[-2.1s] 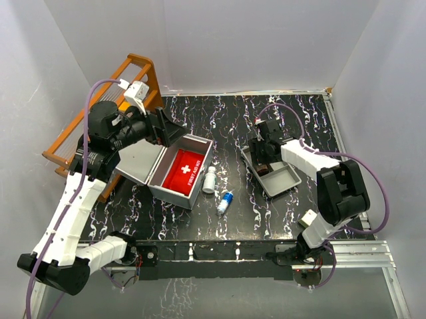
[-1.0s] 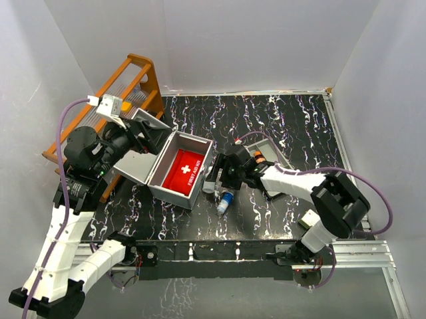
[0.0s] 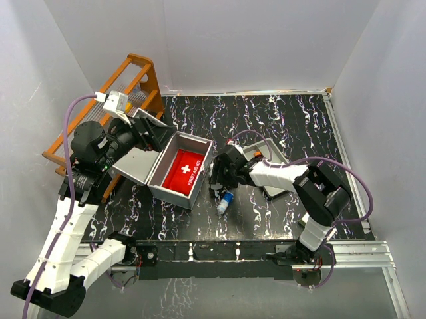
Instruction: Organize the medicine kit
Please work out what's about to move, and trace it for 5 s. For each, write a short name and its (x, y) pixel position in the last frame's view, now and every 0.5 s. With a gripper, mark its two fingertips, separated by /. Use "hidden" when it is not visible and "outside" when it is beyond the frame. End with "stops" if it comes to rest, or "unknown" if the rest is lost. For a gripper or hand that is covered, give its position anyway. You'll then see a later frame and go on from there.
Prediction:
white medicine bottle: (215, 178) (220, 176) hidden hidden (274, 153) (274, 157) (273, 158) (272, 158) hidden (272, 158) (272, 158)
robot's left gripper: (155, 121)/(176, 126) (155, 121)/(176, 127) (158, 122)/(178, 129) (161, 123)/(180, 130) (165, 124)/(184, 132) (172, 124)/(189, 130) (172, 122)/(189, 127) (172, 120)/(188, 124) (170, 120)/(186, 123) (173, 122)/(188, 125) (172, 125)/(187, 129)
robot's right gripper: (211, 182)/(222, 184) (214, 176)/(225, 176) (225, 167)/(235, 166) (258, 146)/(268, 145) (270, 156)/(279, 154) (269, 159)/(279, 156) (267, 159)/(278, 156) (259, 146)/(271, 147) (238, 182)/(250, 188) (231, 189)/(242, 196) (225, 194)/(235, 199)

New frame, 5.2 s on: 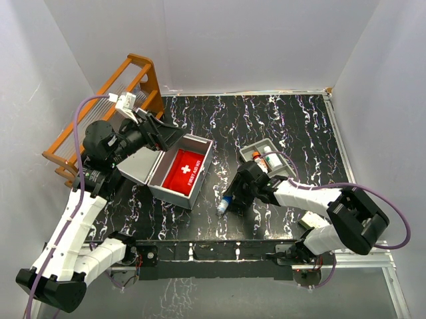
blue and white roll: (225, 203) (225, 205) (231, 190) (274, 174) (277, 181) (276, 180) (276, 180) (276, 180) (271, 181) (267, 181) (267, 181)
brown bottle with orange cap: (260, 163) (260, 163) hidden (260, 163) (260, 163) (259, 163) (259, 163) (258, 163) (256, 163) (251, 163) (250, 163)
robot's left gripper: (171, 126)/(186, 129) (172, 126)/(187, 128) (174, 133)/(189, 134) (167, 146)/(184, 148) (166, 147)/(184, 149) (166, 147)/(185, 148) (168, 150)/(186, 150) (168, 150)/(186, 150) (168, 148)/(185, 149) (170, 149)/(187, 150) (174, 154)/(190, 156)
robot's right gripper: (225, 194)/(234, 200) (225, 198)/(231, 202) (233, 184)/(237, 186) (280, 168)/(284, 171) (280, 175)/(287, 180) (273, 168)/(283, 173) (269, 163)/(273, 163) (269, 167)/(273, 167) (266, 169)/(269, 169) (259, 166)/(263, 166) (259, 167)/(263, 167)

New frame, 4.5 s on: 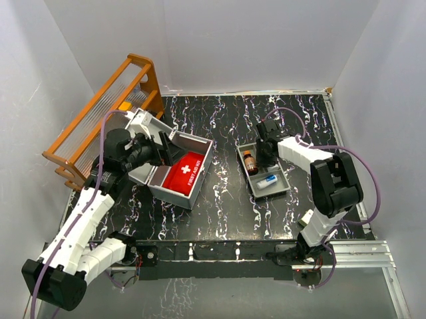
white medicine bottle: (269, 160) (269, 160) (271, 163) (273, 167) (276, 167) (280, 164) (280, 161) (257, 154) (230, 149) (216, 149) (213, 155)
blue and white roll: (267, 181) (267, 181) (265, 184) (263, 187) (264, 187) (267, 185) (267, 183) (245, 177) (220, 174) (203, 173) (199, 178)
brown bottle with orange cap: (250, 163) (250, 163) (252, 164) (255, 164) (258, 163) (261, 160) (260, 157) (236, 151) (210, 148) (196, 146) (193, 152)
grey divided tray: (264, 169) (264, 169) (264, 171) (264, 173) (266, 172) (269, 169) (268, 166) (245, 159) (220, 155) (205, 155) (201, 161)
silver metal case with hinged lid: (166, 161) (166, 161) (166, 161) (166, 161) (170, 162) (176, 164) (180, 165) stops
red first aid pouch: (184, 172) (184, 172) (184, 172) (184, 172) (189, 172) (198, 173) (205, 173) stops
robot's left gripper: (170, 149)/(187, 150) (174, 154)/(190, 156) (181, 164)/(197, 167) (191, 174)/(208, 177) (207, 172)/(221, 174) (222, 172)/(236, 175) (219, 163)/(235, 166) (199, 144)/(220, 149) (159, 130)/(186, 131) (138, 137)/(165, 133) (134, 140)/(162, 136)
robot's right gripper: (259, 166)/(263, 166) (259, 167)/(263, 167) (262, 168)/(264, 168) (262, 170)/(264, 170) (262, 169)/(264, 169) (267, 165)/(268, 165) (271, 163)/(273, 163) (253, 159)/(254, 159) (218, 153)/(220, 153) (205, 151)/(206, 151) (201, 159)/(203, 159)

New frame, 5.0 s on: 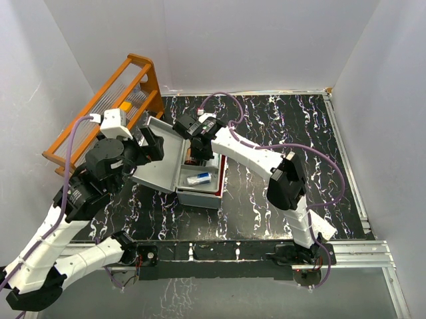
robot's left gripper: (135, 140)/(162, 136) (137, 141)/(165, 139) (135, 142)/(163, 140) (134, 142)/(163, 140) (135, 142)/(163, 140) (135, 142)/(164, 141) (136, 142)/(164, 141) (144, 142)/(170, 142) (138, 140)/(165, 138) (134, 147)/(159, 141) (137, 153)/(160, 146)
robot's right gripper: (201, 159)/(203, 159) (204, 162)/(205, 162) (206, 165)/(207, 165) (206, 165)/(207, 165) (207, 162)/(209, 162) (207, 161)/(208, 161) (204, 158)/(208, 158) (209, 146)/(218, 147) (234, 157)/(243, 160) (232, 156)/(240, 159) (231, 156)/(239, 159)

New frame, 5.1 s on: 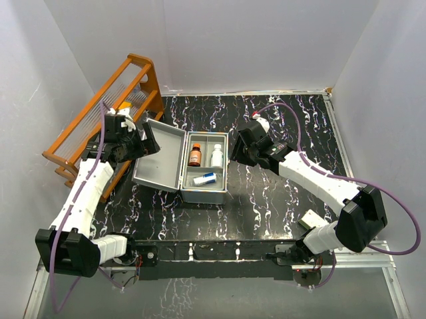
white medicine bottle: (217, 156) (217, 156) (223, 155) (230, 154) (229, 154) (228, 154) (227, 155) (227, 155) hidden hidden hidden
blue and white roll: (204, 179) (204, 179) (212, 178) (221, 177) (220, 177) (219, 177) (217, 177) (217, 177) hidden hidden hidden
brown bottle with orange cap: (195, 155) (195, 155) (202, 154) (212, 154) (211, 154) (210, 154) (209, 154) hidden hidden hidden hidden
grey divided tray: (205, 162) (205, 162) (212, 161) (221, 160) (220, 160) (218, 160) (217, 160) (217, 160) hidden hidden hidden
silver metal case with hinged lid: (183, 162) (183, 162) (191, 160) (201, 159) (205, 158) (208, 158) (212, 158) (213, 158) (217, 162) (212, 163) (210, 163)
robot's left gripper: (136, 154)/(159, 148) (138, 157)/(160, 150) (149, 151)/(169, 146) (159, 150)/(176, 145) (168, 146)/(180, 140) (178, 141)/(185, 133) (193, 145)/(199, 136) (197, 140)/(201, 129) (190, 137)/(200, 130) (187, 156)/(199, 148) (186, 160)/(197, 153)
robot's right gripper: (231, 156)/(239, 158) (230, 155)/(238, 158) (230, 155)/(238, 158) (238, 155)/(247, 158) (237, 160)/(246, 164) (232, 163)/(240, 167) (242, 155)/(249, 160) (255, 151)/(263, 157) (252, 152)/(261, 158) (236, 158)/(242, 161) (239, 161)/(245, 164)

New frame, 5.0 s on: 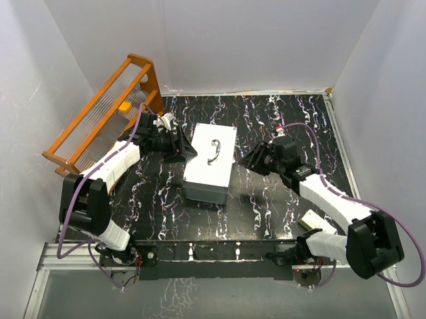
robot's right gripper: (240, 161)/(246, 165) (243, 170)/(250, 169) (236, 169)/(243, 165) (234, 171)/(240, 166) (233, 168)/(240, 163) (233, 169)/(239, 165) (234, 167)/(241, 163) (239, 162)/(246, 158) (240, 160)/(246, 156) (240, 156)/(247, 152) (238, 155)/(245, 152)

